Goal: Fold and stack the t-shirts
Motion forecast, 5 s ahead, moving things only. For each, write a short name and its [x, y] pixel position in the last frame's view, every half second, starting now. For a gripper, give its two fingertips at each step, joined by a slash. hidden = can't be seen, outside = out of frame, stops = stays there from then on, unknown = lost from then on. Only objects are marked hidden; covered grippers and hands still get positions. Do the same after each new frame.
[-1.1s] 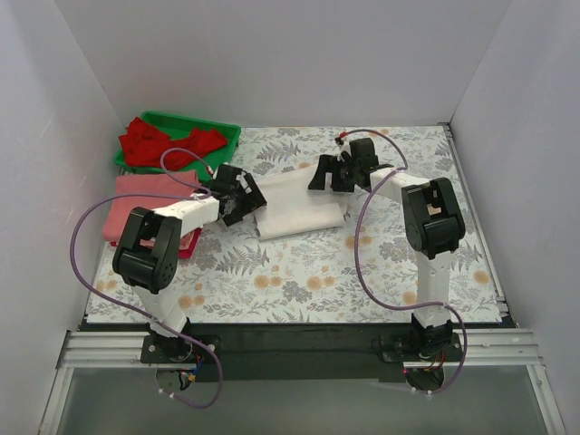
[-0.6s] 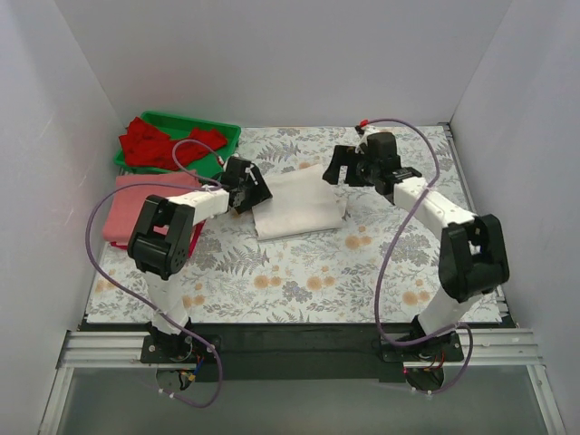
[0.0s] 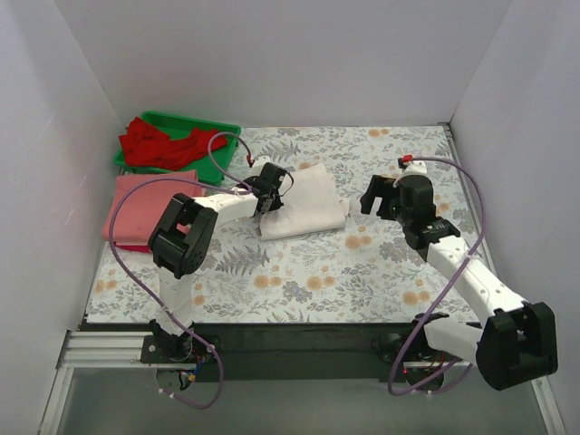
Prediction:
folded white t-shirt: [302, 204] [286, 214] [246, 217] [211, 205] [202, 184] [190, 182] [181, 191] [174, 199] [168, 202] [158, 203] [153, 204]
robot's left gripper: [270, 205]/[273, 204] [251, 211]/[254, 211] [218, 195]/[221, 196] [189, 175]/[192, 176] [180, 148]/[183, 150] [167, 144]/[170, 146] [154, 158]/[157, 160] [146, 175]/[149, 176] [145, 179]/[148, 180] [124, 173]/[156, 183] [140, 132]/[173, 127]
robot's right gripper: [362, 198]/[390, 202] [378, 206]/[407, 211] [381, 213]/[410, 218] [387, 212]/[417, 219] [389, 213]/[418, 220] [389, 214]/[419, 221] [391, 215]/[420, 222] [393, 215]/[422, 223] [395, 217]/[424, 225] [394, 221]/[423, 229] [393, 214]/[422, 222]

